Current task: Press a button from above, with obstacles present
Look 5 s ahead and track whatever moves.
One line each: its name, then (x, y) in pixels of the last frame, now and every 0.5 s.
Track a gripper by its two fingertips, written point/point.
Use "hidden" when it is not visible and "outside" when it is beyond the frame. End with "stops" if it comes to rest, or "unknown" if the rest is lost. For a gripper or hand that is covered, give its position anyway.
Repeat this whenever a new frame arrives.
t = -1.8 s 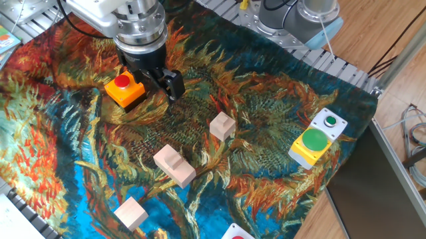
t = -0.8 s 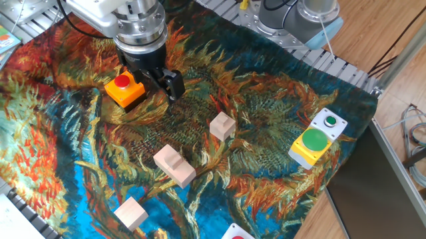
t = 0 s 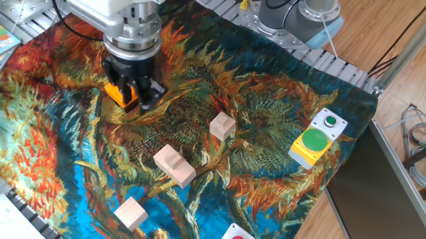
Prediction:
gripper: (136, 107)/(135, 107) (126, 114)/(126, 114) (137, 108)/(136, 107) (144, 101)/(138, 97) (145, 97)/(137, 93) (144, 92)/(135, 88) (141, 97)/(133, 93) (138, 93)/(132, 90) (142, 81)/(134, 78) (145, 77)/(137, 74) (136, 71)/(129, 68)

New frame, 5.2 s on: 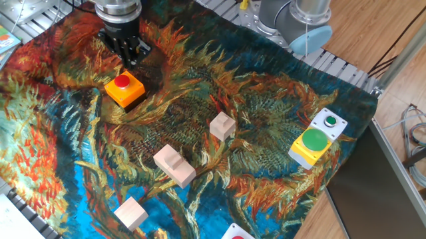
gripper: (134, 70)/(127, 67) (131, 72)/(124, 70) (127, 81)/(124, 80) (123, 83)/(123, 83) (122, 83)/(122, 83) (122, 83)/(122, 82) (124, 83)/(123, 83) (124, 81)/(124, 80) (125, 73)/(124, 73) (121, 71)/(120, 71) (127, 84)/(126, 83)

